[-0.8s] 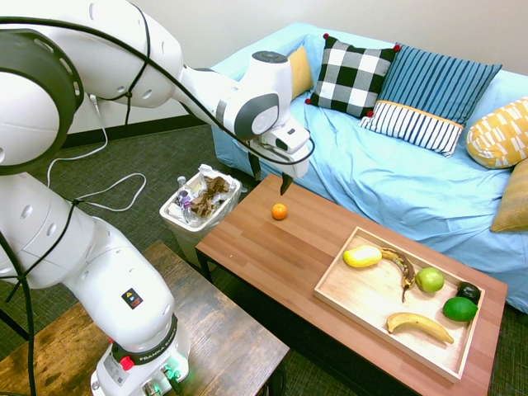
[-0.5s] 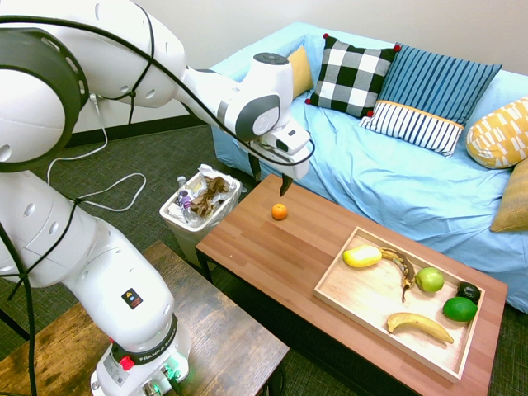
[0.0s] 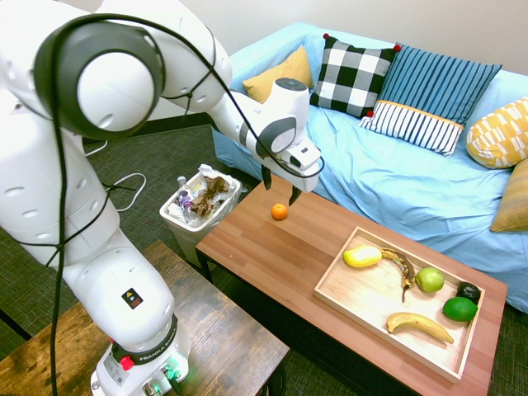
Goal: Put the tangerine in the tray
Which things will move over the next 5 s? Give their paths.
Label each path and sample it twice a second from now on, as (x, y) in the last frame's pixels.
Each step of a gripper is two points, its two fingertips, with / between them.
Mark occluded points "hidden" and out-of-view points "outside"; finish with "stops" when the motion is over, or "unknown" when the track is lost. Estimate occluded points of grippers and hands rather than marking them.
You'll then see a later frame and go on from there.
orange tangerine: (280, 212) (280, 212) (280, 212) (280, 212) (280, 212) (283, 210) (301, 208) (341, 236) (371, 267) (378, 287) (378, 290)
gripper: (291, 202)/(271, 187) (293, 206)/(275, 193) (286, 209)/(269, 197) (289, 212)/(273, 201) (293, 215)/(277, 203) (288, 215)/(278, 208) (303, 205)/(297, 200) (353, 228)/(346, 220) (377, 270)/(372, 260) (386, 294)/(382, 284) (384, 295)/(380, 285)

